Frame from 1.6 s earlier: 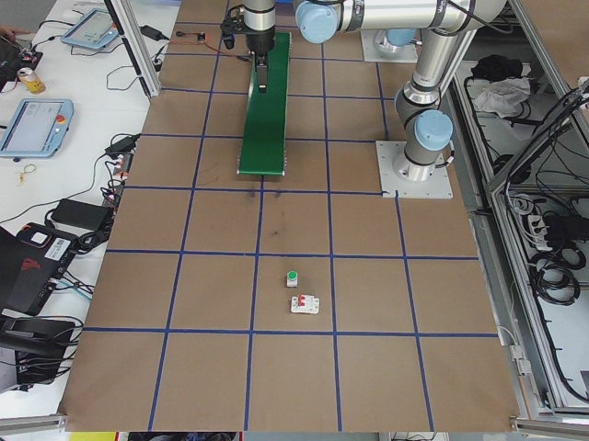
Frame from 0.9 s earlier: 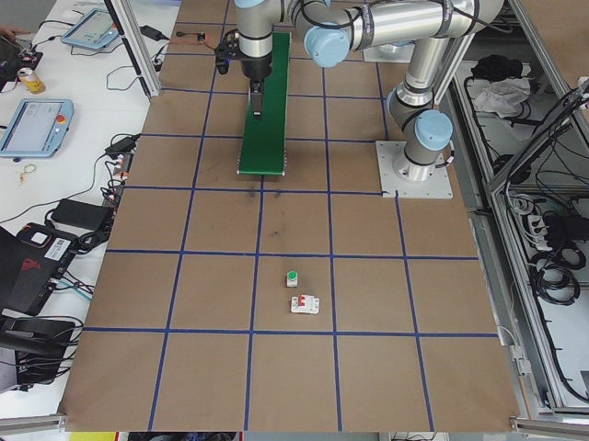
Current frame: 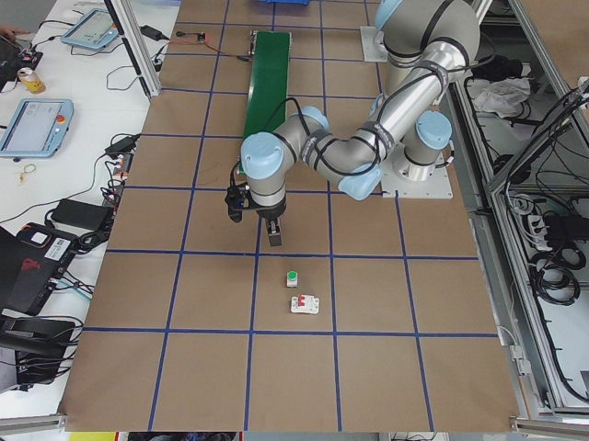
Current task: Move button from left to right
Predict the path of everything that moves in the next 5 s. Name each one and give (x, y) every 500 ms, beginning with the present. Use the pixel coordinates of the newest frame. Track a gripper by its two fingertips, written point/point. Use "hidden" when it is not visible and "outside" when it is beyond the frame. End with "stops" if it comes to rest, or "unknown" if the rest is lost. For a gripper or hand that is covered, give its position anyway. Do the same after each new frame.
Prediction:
green and white push button: (292, 278) (292, 278) (292, 278) (292, 278) (292, 278) (292, 278) (292, 278) (281, 255) (269, 227) (255, 188) (242, 149)
robot gripper: (275, 245)/(276, 236) (283, 267)/(284, 258) (289, 285)/(289, 274) (287, 290)/(287, 277) (286, 296)/(286, 279) (286, 295)/(286, 281) (286, 294)/(286, 283) (275, 267)/(275, 258) (262, 236)/(263, 228) (248, 197)/(249, 189) (235, 158)/(236, 151)

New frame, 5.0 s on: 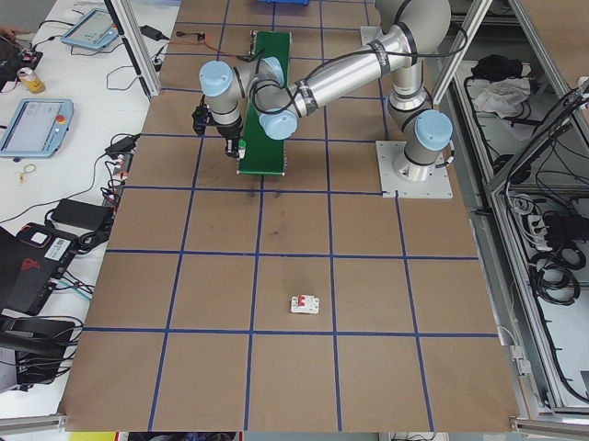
green and white push button: (241, 148) (246, 149) (251, 151) (254, 148) (255, 137) (256, 126) (258, 115) (259, 106) (260, 97) (260, 89) hidden
robot gripper: (235, 157)/(236, 150) (242, 158)/(242, 149) (248, 158)/(249, 148) (255, 151)/(256, 140) (260, 127)/(261, 117) (264, 105)/(265, 96) (266, 103)/(266, 94) stops

